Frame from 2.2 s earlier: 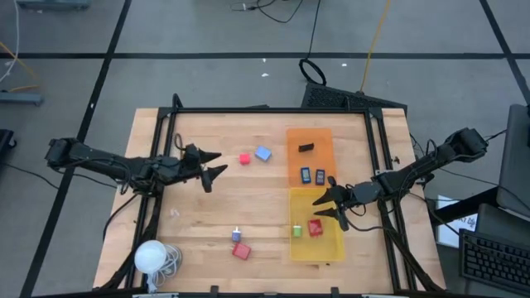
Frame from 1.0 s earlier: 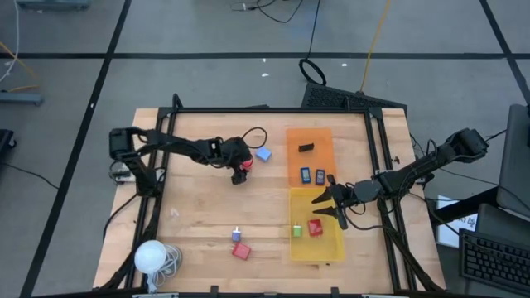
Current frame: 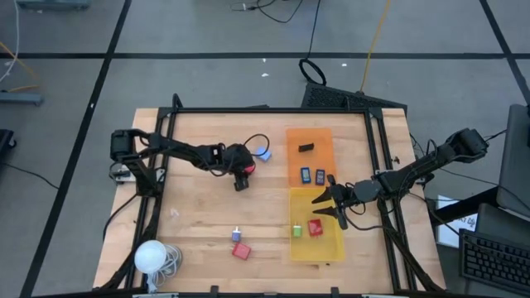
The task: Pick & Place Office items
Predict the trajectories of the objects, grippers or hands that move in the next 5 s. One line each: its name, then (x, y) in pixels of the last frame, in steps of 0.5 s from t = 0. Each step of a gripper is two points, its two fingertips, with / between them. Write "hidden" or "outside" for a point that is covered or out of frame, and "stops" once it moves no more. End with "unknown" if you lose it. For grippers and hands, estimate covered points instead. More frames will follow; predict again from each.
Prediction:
pink charger plug: (249, 167) (252, 171) (261, 176) (268, 186) (269, 200) (269, 204) (268, 206) (271, 207) (282, 205) (304, 199) (319, 194)
robot's left gripper: (249, 167)/(251, 174) (253, 170)/(254, 176) (260, 172)/(262, 179) (271, 185)/(272, 191) (271, 200)/(270, 207) (271, 203)/(270, 209) (271, 202)/(270, 209) (271, 193)/(269, 200) (257, 176)/(258, 185) (242, 163)/(246, 172) (221, 156)/(224, 165)
robot's right gripper: (313, 211)/(312, 204) (313, 211)/(312, 204) (311, 205)/(311, 198) (304, 196)/(304, 188) (280, 199)/(282, 184) (270, 214)/(268, 199) (269, 211)/(268, 203) (270, 212)/(269, 203) (282, 207)/(281, 198) (303, 200)/(302, 192) (322, 197)/(320, 189)

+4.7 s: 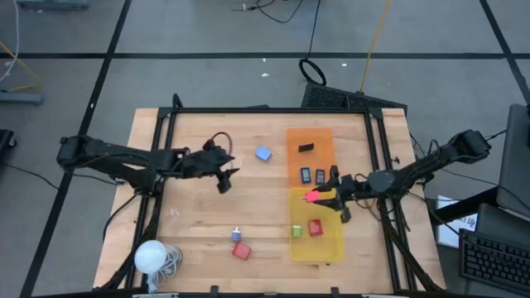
pink charger plug: (312, 196) (323, 192) (323, 193) (321, 194) (318, 196) (311, 202) (307, 205) (305, 204) (306, 204) (306, 204) (318, 208)
robot's left gripper: (236, 158)/(240, 168) (214, 155)/(217, 164) (210, 156)/(212, 165) stops
robot's right gripper: (313, 200)/(311, 193) (326, 198)/(324, 190) (327, 197)/(324, 189) (324, 200)/(322, 192) (319, 201)/(318, 193) (312, 207)/(311, 199) (306, 209)/(305, 201) stops

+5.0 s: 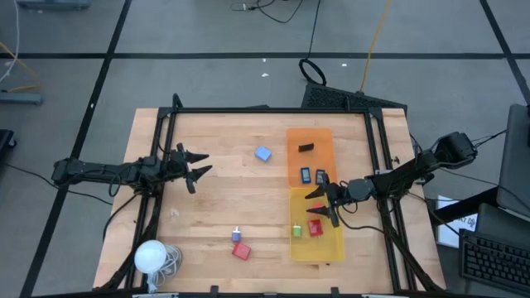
robot's left gripper: (210, 157)/(213, 166) (210, 157)/(213, 166) (209, 154)/(211, 159) (217, 158)/(218, 162) (244, 150)/(251, 156) (262, 145)/(269, 151) (253, 152)/(258, 158) (222, 156)/(228, 160) (238, 168)/(243, 174) (240, 178)/(243, 183) (228, 161)/(241, 167)

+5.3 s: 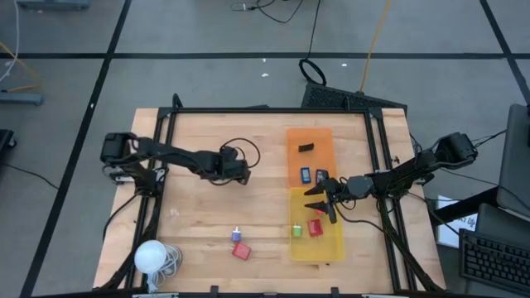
light blue charger plug: hidden hidden hidden hidden hidden (251, 168) (264, 194) (267, 201) (268, 202) (269, 204) (271, 206)
robot's left gripper: (227, 163)/(240, 169) (228, 165)/(241, 171) (228, 163)/(241, 170) (226, 166)/(239, 171) (230, 165)/(238, 170) (247, 168)/(253, 176) (266, 195)/(266, 204) (266, 201)/(266, 211) (268, 200)/(268, 209) (273, 206)/(273, 215) (274, 197)/(272, 209)
robot's right gripper: (304, 205)/(303, 195) (304, 205)/(303, 195) (304, 205)/(303, 195) (304, 205)/(303, 195) (304, 205)/(303, 195) (303, 199)/(302, 189) (291, 195)/(293, 179) (274, 205)/(274, 190) (274, 210)/(273, 197) stops

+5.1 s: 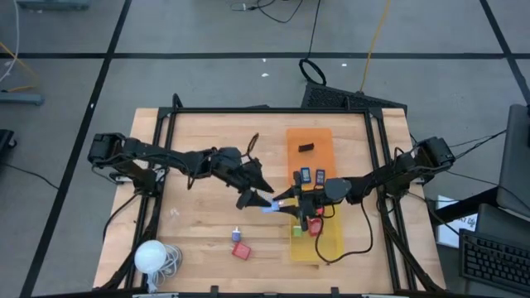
light blue charger plug: (271, 207) (282, 206) (293, 208) (304, 211) (306, 209) (302, 203) stops
robot's left gripper: (274, 193)/(271, 205) (268, 174)/(269, 188) (270, 161)/(274, 175) (259, 160)/(261, 177) (222, 151)/(225, 170) (219, 150)/(223, 167) stops
robot's right gripper: (274, 208)/(273, 201) (281, 209)/(279, 201) (302, 213)/(300, 206) (310, 220)/(307, 213) (313, 206)/(311, 200) (306, 203)/(306, 197) stops

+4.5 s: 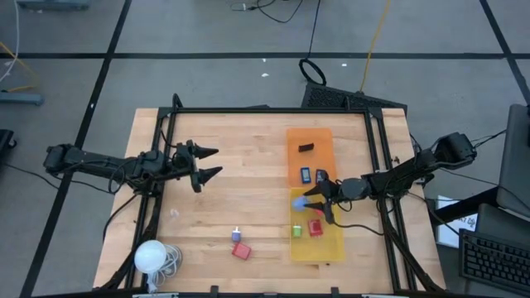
red charger plug: (241, 251) (241, 251) (241, 251) (241, 251) (241, 251) (242, 252) (240, 236) (238, 208) (231, 191) (233, 195) (234, 183)
purple charger plug: (236, 235) (236, 235) (236, 235) (236, 235) (236, 235) (232, 241) (229, 244) stops
robot's left gripper: (219, 151)/(223, 167) (219, 151)/(223, 167) (221, 153)/(224, 168) (235, 182)/(230, 199) (247, 216)/(243, 235) (244, 234)/(243, 253) (240, 223)/(243, 241) (230, 191)/(239, 205) (214, 180)/(228, 187) (232, 196)/(240, 211) (233, 177)/(245, 187)

